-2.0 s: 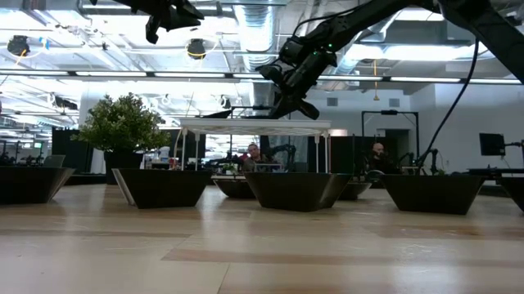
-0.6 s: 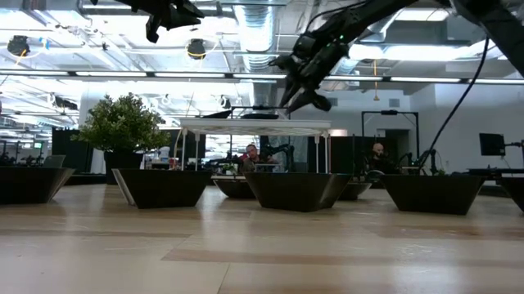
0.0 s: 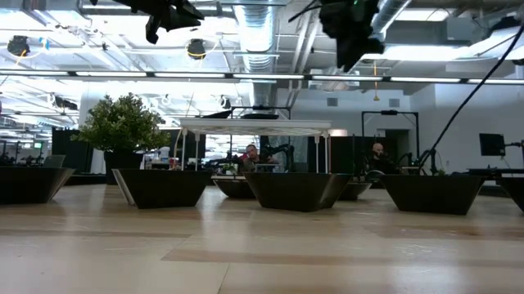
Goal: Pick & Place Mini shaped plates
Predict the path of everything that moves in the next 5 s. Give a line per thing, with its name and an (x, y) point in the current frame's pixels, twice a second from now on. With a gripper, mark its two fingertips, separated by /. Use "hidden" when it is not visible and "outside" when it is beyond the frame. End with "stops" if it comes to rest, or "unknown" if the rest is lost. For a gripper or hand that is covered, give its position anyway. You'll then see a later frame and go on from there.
right gripper: (338, 69)/(346, 72) (388, 94)/(397, 96) (434, 124)/(446, 126) (448, 154)/(461, 156) (451, 171)/(466, 174) (454, 189)/(471, 191) (450, 190)/(466, 192) (438, 186)/(452, 188) (444, 191)/(457, 192) (450, 195)/(463, 197) (450, 194)/(458, 195)

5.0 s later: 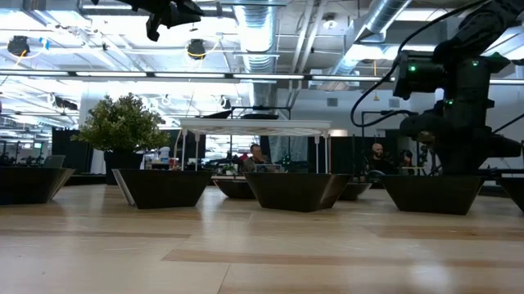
small black shaped plate: hidden hidden (350, 73) (307, 78) (284, 79) (274, 79) (264, 79) (259, 78) (260, 86) (261, 93) (261, 97)
left gripper: (205, 14)/(201, 20) (205, 13)/(201, 20) (205, 13)/(201, 19) (207, 10)/(205, 16) (200, 10)/(199, 17) (187, 13)/(187, 21) (174, 16)/(174, 25) stops
right gripper: (450, 194)/(458, 195) (404, 132)/(411, 134) (358, 71)/(363, 73) (313, 76)/(318, 79) (289, 78)/(293, 81) (278, 78)/(282, 80) (268, 78)/(272, 80) (263, 76)/(267, 79) (264, 84)/(267, 86) (264, 91)/(268, 93) (264, 93)/(268, 96)

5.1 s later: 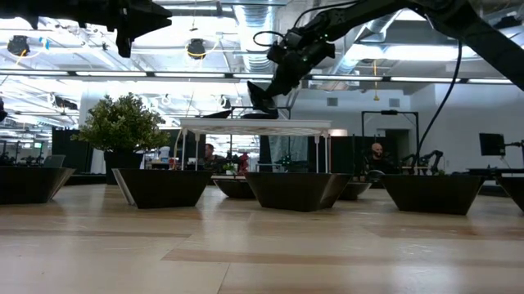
small black shaped plate: (261, 97) (262, 100) (264, 111) (264, 115) stops
right gripper: (264, 94)/(268, 96) (264, 98)/(267, 100) (260, 103)/(265, 105) (261, 99)/(265, 101) (280, 98)/(289, 97) (313, 96)/(334, 95) (337, 110)/(361, 113) (363, 158)/(391, 159) (355, 172)/(370, 176) (355, 184)/(368, 186) (356, 184)/(366, 187)

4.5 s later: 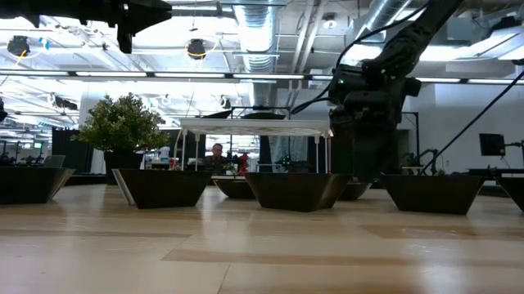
small black squarish dish: (344, 190) (342, 191) (346, 190) (352, 183) (345, 155) (337, 127) (319, 91) (302, 77) (287, 78) (275, 81) (261, 79)
right gripper: (355, 184)/(368, 186) (356, 184)/(366, 187) (357, 185)/(365, 188) (357, 180)/(363, 183) (350, 152)/(355, 155) (342, 124)/(346, 127) (321, 84)/(324, 87) (302, 68)/(305, 70) (288, 69)/(291, 72) (276, 71)/(279, 74) (263, 70)/(266, 72)

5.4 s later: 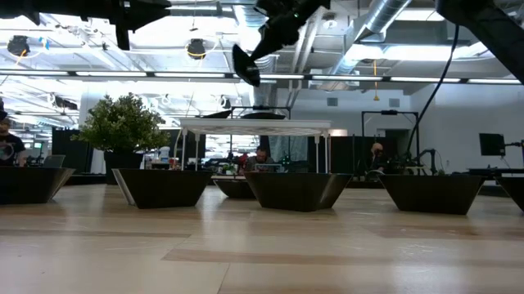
small black squarish dish: (246, 65) (232, 60) (226, 57) (224, 56) (226, 56) (229, 58) (234, 61) (230, 58) stops
left gripper: (171, 4)/(170, 13) (191, 17)/(190, 26) (195, 33)/(191, 43) (198, 34)/(192, 45) (201, 12)/(192, 24) (209, 13)/(198, 24) (221, 32)/(208, 38) (226, 39)/(214, 43) (225, 38)/(217, 43) (222, 38)/(217, 42) (219, 38)/(217, 42)
right gripper: (249, 59)/(252, 61) (239, 50)/(242, 52) (236, 48)/(240, 51) (236, 48)/(239, 50) (239, 48)/(242, 50) (242, 49)/(245, 52) (246, 51)/(249, 53) (242, 48)/(245, 50) stops

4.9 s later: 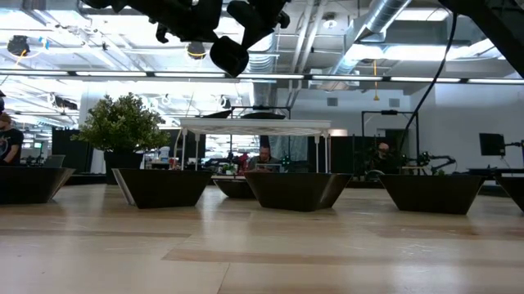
small black squarish dish: (229, 56) (229, 56) (229, 55) (228, 54) (228, 54) (226, 53) (217, 64) (224, 57) (244, 56) (269, 63) (266, 78)
left gripper: (219, 38)/(217, 42) (219, 38)/(217, 42) (219, 38)/(216, 42) (218, 38)/(216, 42) (218, 38)/(215, 42) (217, 39)/(215, 42) (207, 51)/(205, 54) (211, 52)/(209, 54) (229, 54)/(226, 57) (252, 60)/(250, 64) (250, 75)/(248, 78)
right gripper: (241, 47)/(244, 50) (241, 47)/(244, 50) (240, 47)/(243, 50) (239, 47)/(242, 49) (238, 47)/(242, 49) (236, 45)/(242, 48) (237, 42)/(246, 42) (267, 44)/(276, 44) (293, 43)/(300, 45) (311, 39)/(316, 44) (332, 30)/(337, 36)

